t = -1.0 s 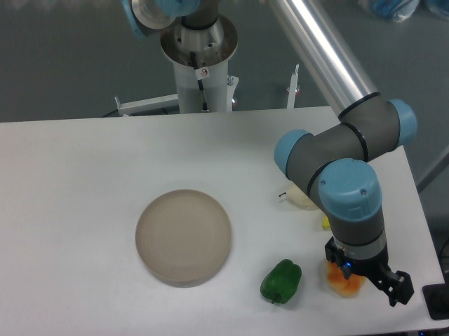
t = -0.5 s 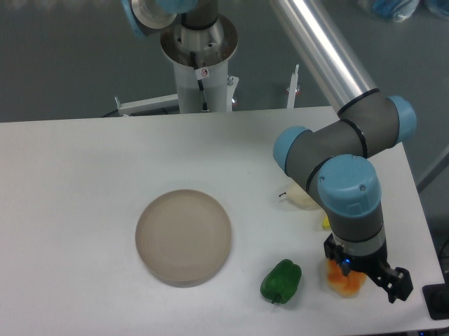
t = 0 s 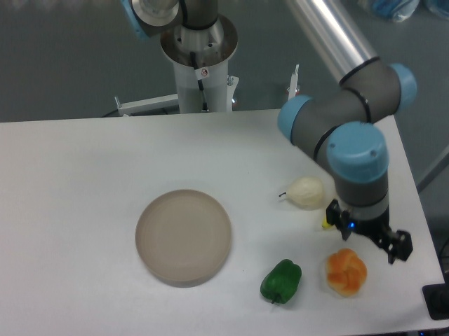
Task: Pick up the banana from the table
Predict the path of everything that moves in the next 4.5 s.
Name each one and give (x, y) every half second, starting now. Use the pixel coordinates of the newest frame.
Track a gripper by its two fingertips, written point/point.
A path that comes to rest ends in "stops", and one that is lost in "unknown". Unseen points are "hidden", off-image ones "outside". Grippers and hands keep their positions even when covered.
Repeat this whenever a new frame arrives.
yellow banana: (345, 194) (345, 194) (345, 194) (345, 194) (345, 194) (345, 194) (346, 197) (358, 197) (356, 214) (342, 229)
gripper: (392, 254)/(350, 232) (392, 213)/(353, 192) (401, 195)/(364, 177) (387, 186)/(352, 171) (376, 192)/(341, 179) (370, 194)/(337, 181) (361, 193)/(348, 188) (374, 193)/(361, 188) (386, 209)/(371, 203) (361, 228)/(347, 220)

